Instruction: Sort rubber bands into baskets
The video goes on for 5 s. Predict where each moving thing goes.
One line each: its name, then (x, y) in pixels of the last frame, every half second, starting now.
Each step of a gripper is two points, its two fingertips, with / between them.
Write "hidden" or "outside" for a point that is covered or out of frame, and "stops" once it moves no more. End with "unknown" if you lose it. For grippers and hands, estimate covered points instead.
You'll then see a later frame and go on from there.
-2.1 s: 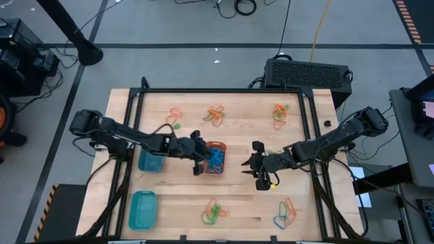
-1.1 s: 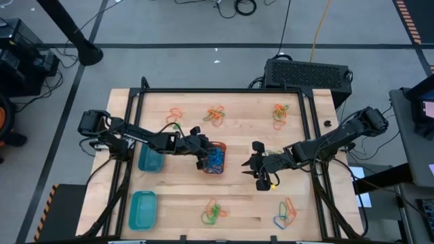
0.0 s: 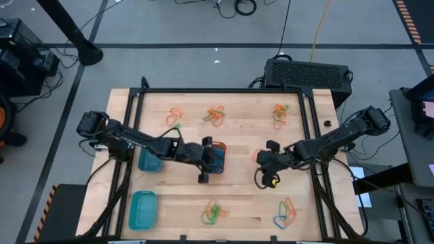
blue rubber band: (281, 222) (281, 222) (281, 222) (281, 222) (281, 222) (281, 222) (280, 222) hidden hidden hidden (249, 194)
robot's left gripper: (224, 159)/(224, 166) (226, 167)/(225, 175) (225, 168)/(224, 175) (226, 167)/(225, 175) (226, 167)/(224, 175) (226, 167)/(224, 175) (225, 168)/(224, 175) (229, 180)/(227, 187) (236, 189)/(233, 196) (244, 192)/(242, 198) (246, 189)/(244, 195)
robot's right gripper: (258, 169)/(258, 164) (273, 203)/(274, 198) (279, 223)/(278, 217) (279, 223)/(278, 217) (277, 224)/(275, 219) (276, 218)/(275, 213) (277, 220)/(276, 216) (272, 221)/(272, 221) (256, 213)/(256, 213) (248, 191)/(248, 191) (246, 183)/(246, 183)

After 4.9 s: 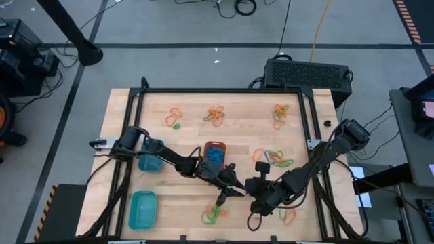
blue rubber band: (249, 195) (248, 192) (247, 192) (237, 170) (229, 166) (221, 166) (217, 166) (216, 164) stops
robot's left gripper: (245, 189)/(244, 196) (245, 188)/(244, 194) (245, 190)/(245, 190) (238, 175)/(238, 175) (213, 154)/(213, 154) (214, 165)/(214, 165) (214, 162)/(214, 166) (210, 153)/(210, 158) (215, 156)/(215, 162) stops
robot's right gripper: (246, 185)/(246, 185) (246, 183)/(246, 183) (245, 184)/(246, 182) (255, 186)/(255, 178) (259, 170)/(260, 163) (261, 166)/(261, 159) (267, 165)/(268, 159) (271, 157)/(273, 151) (270, 153)/(272, 148) (267, 153)/(269, 148) (267, 153)/(268, 149)

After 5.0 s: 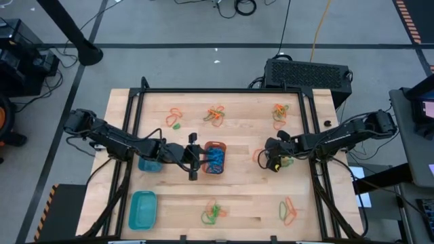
blue rubber band: hidden hidden hidden hidden (240, 167) (240, 167) (239, 167) (238, 166) (237, 166) (234, 166) (218, 160)
robot's left gripper: (213, 154)/(214, 160) (213, 154)/(214, 160) (222, 170)/(220, 176) (228, 169)/(228, 175) (234, 168)/(234, 173) (235, 167)/(235, 172) (235, 168)/(235, 172) (235, 163)/(236, 168) (235, 166)/(235, 166) (233, 166)/(233, 166) (214, 153)/(214, 153)
robot's right gripper: (267, 153)/(268, 149) (266, 151)/(266, 151) (252, 157)/(252, 157) (243, 162)/(243, 162) (239, 161)/(239, 161) (238, 161)/(238, 161) (238, 159)/(238, 159) (237, 158)/(237, 158) (237, 158)/(237, 158) (238, 165)/(239, 158) (242, 172)/(242, 164)

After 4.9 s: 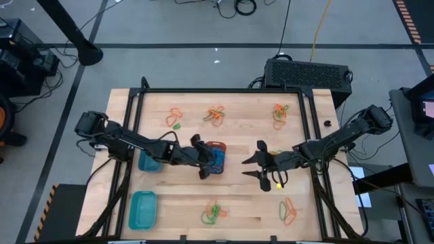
robot's left gripper: (217, 154)/(217, 154) (213, 153)/(213, 154) (209, 156)/(210, 159) (211, 159)/(212, 163) (201, 156)/(202, 160) (196, 124)/(198, 127) (207, 111)/(208, 114) stops
robot's right gripper: (242, 172)/(242, 164) (242, 172)/(242, 164) (243, 172)/(242, 164) (243, 172)/(243, 164) (242, 172)/(241, 164) (240, 167)/(241, 158) (240, 155)/(242, 147) stops

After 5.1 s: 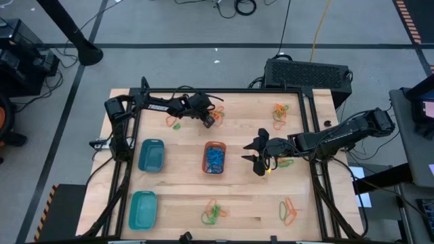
orange rubber band: (214, 113) (211, 113) hidden hidden hidden hidden hidden hidden hidden hidden (155, 156)
robot's left gripper: (208, 113)/(209, 114) (211, 110)/(211, 110) (192, 125)/(192, 125) (163, 141)/(163, 141) (151, 151)/(151, 151) (150, 150)/(150, 151) (149, 149)/(151, 152) (146, 152)/(149, 157) (185, 167)/(185, 173) (207, 192)/(205, 198) (211, 199)/(211, 204)

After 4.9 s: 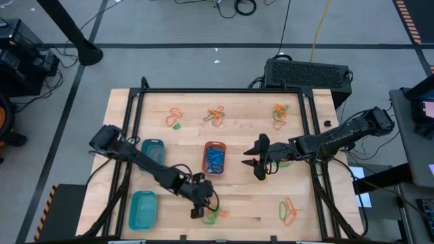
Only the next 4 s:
orange rubber band: (211, 206) (211, 206) (211, 206) (209, 206) (197, 201) (178, 188) hidden hidden hidden
robot's left gripper: (210, 197)/(210, 203) (209, 197)/(209, 203) (207, 201)/(208, 206) (207, 201)/(208, 201) (204, 190)/(204, 190) (174, 164)/(174, 164) (151, 151)/(151, 151) (145, 151)/(145, 151) (149, 148)/(150, 151)

